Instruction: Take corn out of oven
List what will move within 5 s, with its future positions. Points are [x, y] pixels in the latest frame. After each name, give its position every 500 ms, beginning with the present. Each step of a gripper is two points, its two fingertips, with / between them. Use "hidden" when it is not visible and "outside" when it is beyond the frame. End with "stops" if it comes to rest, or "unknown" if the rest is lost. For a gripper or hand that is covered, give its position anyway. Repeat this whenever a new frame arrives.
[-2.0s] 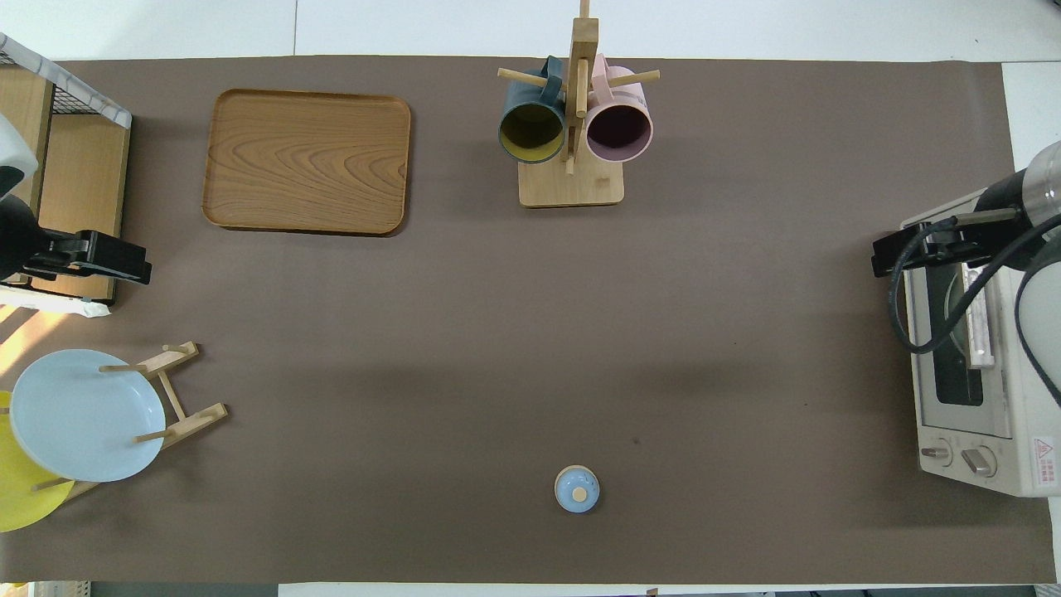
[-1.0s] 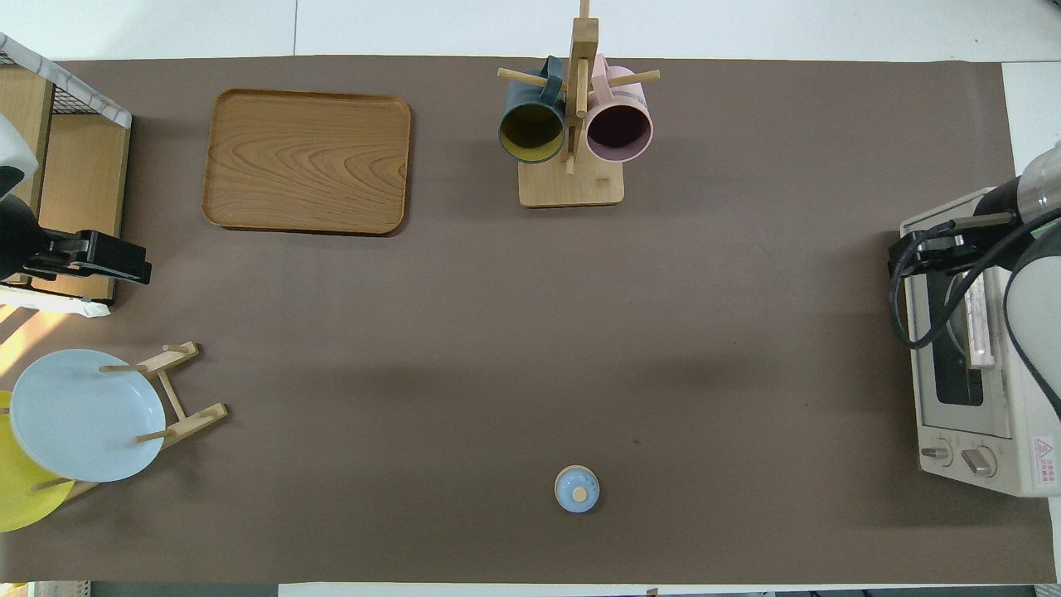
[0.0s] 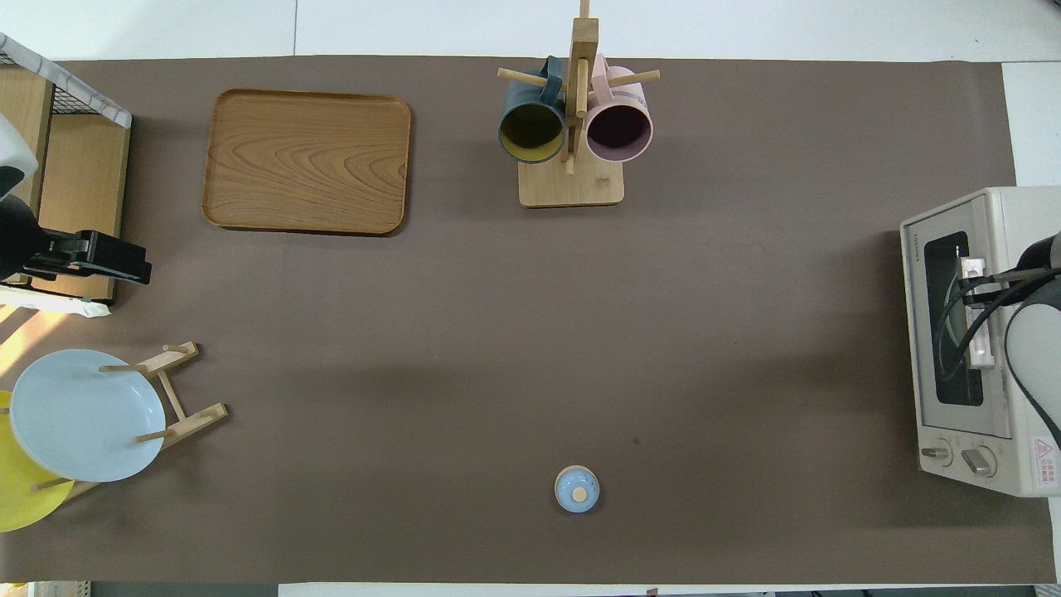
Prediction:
toaster oven door: [957, 315] [956, 315] [947, 316] [916, 319] [880, 322] [861, 325] stops
yellow corn cob: hidden hidden hidden hidden hidden hidden [981, 313] [981, 313] hidden hidden [960, 302]
robot's right gripper: [981, 297]/[980, 297] [986, 304]/[985, 304] [972, 304]/[971, 304] [886, 308]/[885, 308] [825, 304]/[824, 304] [796, 308]/[796, 308] [786, 309]/[786, 309] [787, 308]/[782, 307] [900, 320]/[863, 317] [903, 326]/[871, 326] [889, 332]/[883, 332]

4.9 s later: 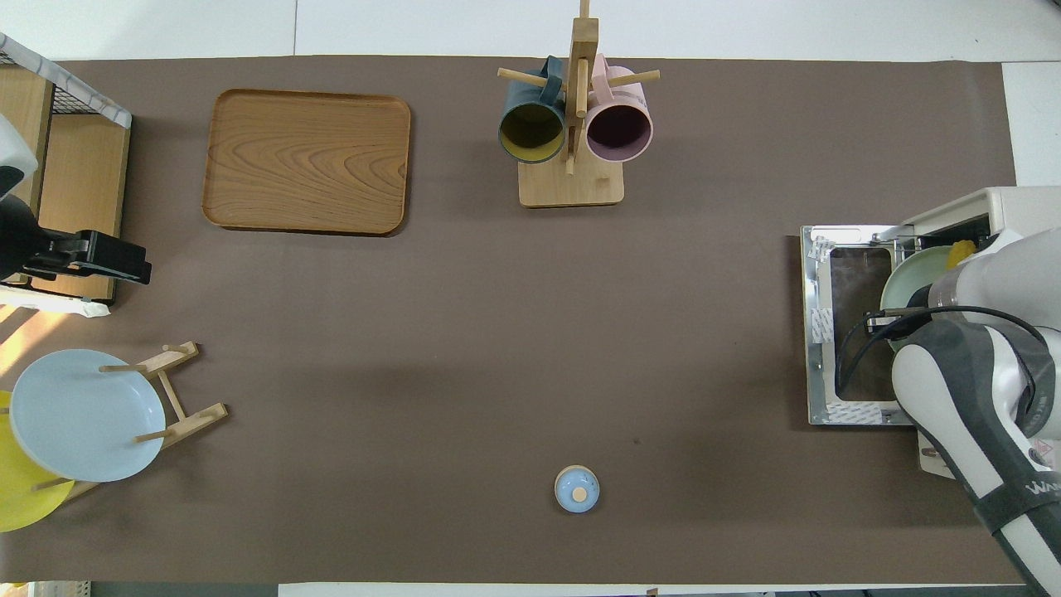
pale green plate: [945, 310] [939, 315] hidden hidden [589, 329] [580, 332] stops
yellow corn cob: [960, 302] hidden hidden [776, 294] [604, 331] [591, 336] stops
robot's left gripper: [138, 270]/[49, 267] [138, 270]/[49, 267] [138, 270]/[49, 267] [139, 270]/[50, 267] [140, 270]/[51, 267] [141, 269]/[52, 266] [158, 257]/[69, 251] [299, 276]/[221, 256] [478, 308]/[414, 283] [569, 344]/[512, 317] [603, 363]/[550, 335]
robot's right gripper: [895, 332]/[875, 332] [883, 328]/[880, 328] [831, 302]/[829, 303] [681, 313]/[679, 313] [537, 326]/[535, 326] [526, 326]/[519, 324] [556, 292]/[531, 288] [690, 284]/[673, 281] [774, 305]/[761, 303] [782, 317]/[772, 316] [793, 318]/[793, 318]

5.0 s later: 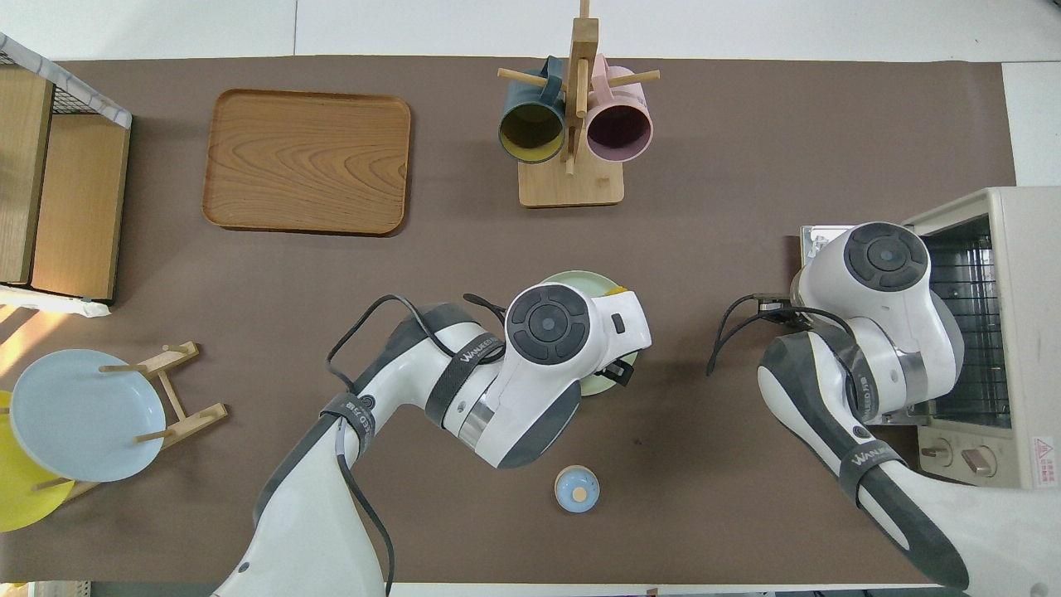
toaster oven door: [859, 325] [859, 325] [886, 322] [927, 318] [949, 316] stops
yellow corn cob: [587, 338] [587, 338] [587, 338] [585, 333] [555, 316] [464, 269] [322, 211] [281, 183] [293, 162] [305, 156] [305, 156]
robot's left gripper: [605, 363]/[551, 336] [609, 362]/[555, 335] [608, 363]/[556, 336] [596, 356]/[567, 341] [572, 334]/[541, 321] [466, 280]/[431, 274] [315, 222]/[280, 223] [316, 183]/[284, 183] [316, 163]/[286, 165] [318, 164]/[280, 166] [303, 150]/[245, 154]
robot's right gripper: [794, 319]/[793, 318] [803, 319]/[802, 319] [851, 314]/[850, 314] [949, 308]/[946, 309] [977, 316]/[968, 317] [969, 304]/[938, 308] [941, 280]/[867, 294] [957, 259]/[871, 272] stops

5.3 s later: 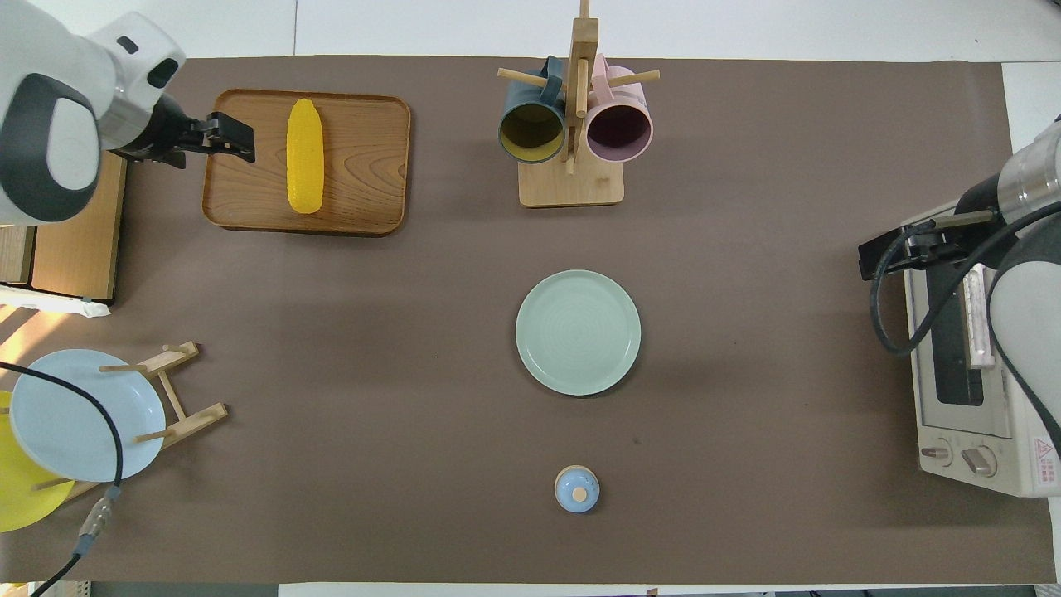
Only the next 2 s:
robot's left gripper: [250, 149]/[185, 155] [133, 203]/[50, 214] [130, 271]/[44, 280] [157, 271]/[69, 275] [152, 266]/[64, 270]

